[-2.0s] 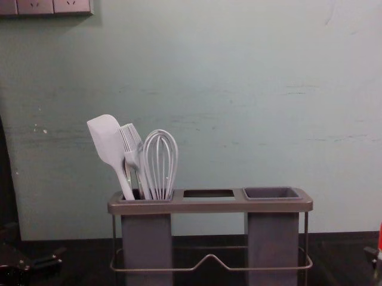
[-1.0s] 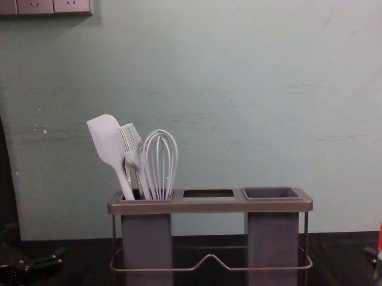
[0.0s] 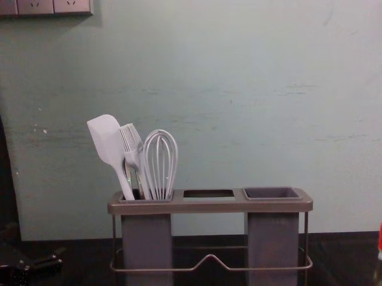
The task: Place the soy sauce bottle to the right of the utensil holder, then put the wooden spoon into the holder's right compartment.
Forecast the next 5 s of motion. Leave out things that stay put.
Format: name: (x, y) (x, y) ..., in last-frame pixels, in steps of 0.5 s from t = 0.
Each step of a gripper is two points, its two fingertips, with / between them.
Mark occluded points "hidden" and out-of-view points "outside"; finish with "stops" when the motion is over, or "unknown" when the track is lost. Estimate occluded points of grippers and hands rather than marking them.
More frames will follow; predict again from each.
right gripper: outside outside outside outside (358, 253)/(381, 243) (350, 245)/(381, 235) (351, 241)/(381, 232) (360, 238)/(381, 230) (368, 229)/(381, 224) outside outside

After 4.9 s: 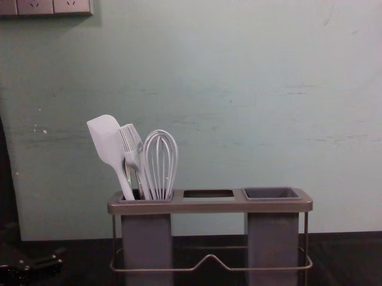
soy sauce bottle with red cap: hidden (380, 243) (362, 246) (350, 243) (338, 239) (335, 237) (332, 239) (329, 242) stops
right gripper: outside (366, 187)/(381, 178) (341, 191)/(355, 182) (330, 187)/(345, 180) (319, 184)/(335, 177) (317, 182)/(333, 176) (316, 181)/(334, 175) (314, 176)/(342, 168) (324, 184)/(360, 169) (338, 236)/(376, 223) (335, 272)/(368, 267)

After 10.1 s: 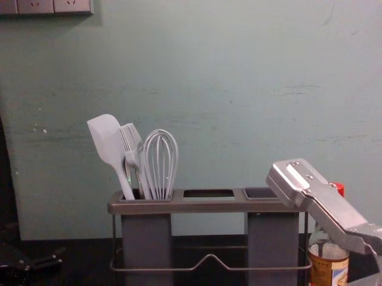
wooden spoon: hidden hidden hidden hidden (361, 285) (375, 250) (381, 229) (381, 215) (363, 158) (324, 114) (289, 91)
right gripper: outside outside outside outside (315, 274)/(370, 240) (329, 206)/(379, 178) (341, 168)/(381, 144) (350, 146)/(381, 123) (322, 82)/(368, 64) (279, 43)/(331, 25) (248, 29)/(297, 10)

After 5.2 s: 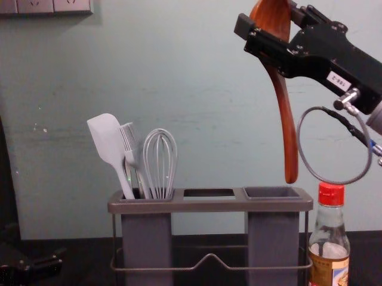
wooden spoon: (279, 83) (264, 100) (265, 127) (264, 156) (263, 184) (262, 205) (261, 213) stops
right gripper: (239, 24)/(288, 5) (225, 46)/(270, 21) (225, 73)/(269, 46) (227, 94)/(272, 65) (230, 114)/(275, 84) (241, 115)/(288, 86) (267, 88)/(318, 63) (307, 135)/(355, 116) (358, 198)/(377, 185) outside (352, 204)/(356, 202)

